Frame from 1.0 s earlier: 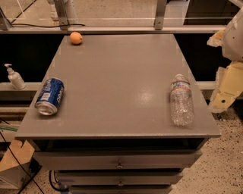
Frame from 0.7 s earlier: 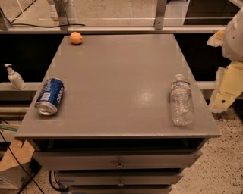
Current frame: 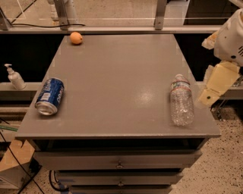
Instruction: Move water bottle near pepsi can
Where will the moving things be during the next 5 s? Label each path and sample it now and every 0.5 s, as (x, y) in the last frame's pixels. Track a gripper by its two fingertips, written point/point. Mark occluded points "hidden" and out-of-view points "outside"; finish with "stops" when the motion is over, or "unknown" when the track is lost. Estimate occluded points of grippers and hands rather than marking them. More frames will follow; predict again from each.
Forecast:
clear plastic water bottle: (181, 100) (181, 100) (181, 100) (181, 100) (181, 100) (181, 98) (179, 91) (174, 86) (166, 74) (149, 75) (133, 76)
robot gripper with yellow fingers: (200, 106)/(203, 45) (185, 103)/(196, 48) (184, 103)/(197, 50) (183, 111)/(198, 62) (181, 119)/(199, 73) (179, 119)/(196, 82) (177, 116)/(190, 94) (176, 111)/(187, 91) (173, 100)/(183, 80) (158, 101)/(167, 81) (142, 102)/(152, 82)

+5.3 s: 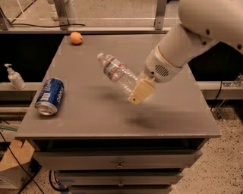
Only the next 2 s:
clear plastic water bottle: (122, 77) (104, 78) (86, 79) (87, 85) (88, 92)
robot gripper with yellow fingers: (132, 103)/(142, 82) (115, 104)/(125, 83) (99, 105)/(107, 84) (98, 109)/(107, 89) (98, 113)/(106, 94)

